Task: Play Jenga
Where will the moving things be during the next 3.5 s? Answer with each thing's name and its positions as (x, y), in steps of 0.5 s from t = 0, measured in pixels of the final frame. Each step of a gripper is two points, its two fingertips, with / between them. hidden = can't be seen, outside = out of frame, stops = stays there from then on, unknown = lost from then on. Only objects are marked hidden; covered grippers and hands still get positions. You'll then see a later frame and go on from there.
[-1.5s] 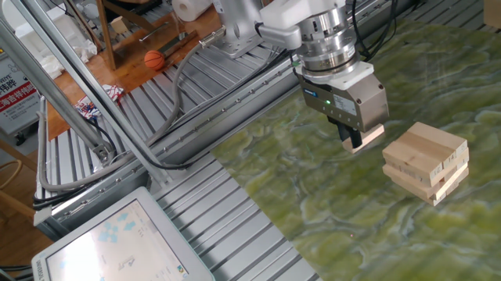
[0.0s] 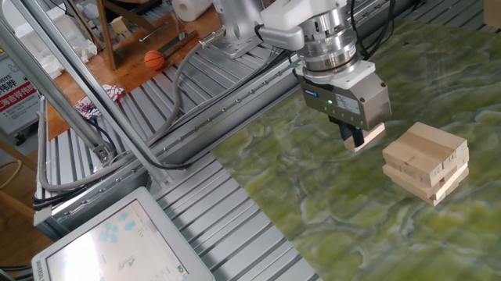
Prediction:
gripper: (353, 145)/(343, 140) (357, 147)/(339, 138) (355, 145)/(337, 136) (352, 136)/(335, 128) (350, 121)/(331, 113) (350, 93)/(340, 89) (365, 66)/(361, 65) (404, 52)/(400, 51)

